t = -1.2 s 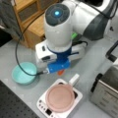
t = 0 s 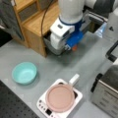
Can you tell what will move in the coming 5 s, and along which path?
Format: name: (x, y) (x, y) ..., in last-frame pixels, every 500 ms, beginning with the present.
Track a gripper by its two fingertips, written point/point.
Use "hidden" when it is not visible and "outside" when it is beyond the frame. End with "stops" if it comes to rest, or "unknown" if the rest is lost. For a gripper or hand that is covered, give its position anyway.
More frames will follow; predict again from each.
orange toy carrot: (71, 45) (68, 41) (63, 38) (62, 40) (62, 40) (62, 41) stops
gripper: (68, 43)/(73, 39) (64, 40)/(68, 35) (59, 37)/(62, 33) (59, 39)/(62, 35) (57, 38)/(61, 34) (56, 37)/(63, 30) (58, 35)/(68, 27) (63, 35)/(76, 29) (68, 38)/(84, 37) (72, 42)/(88, 47) (73, 43)/(88, 50)

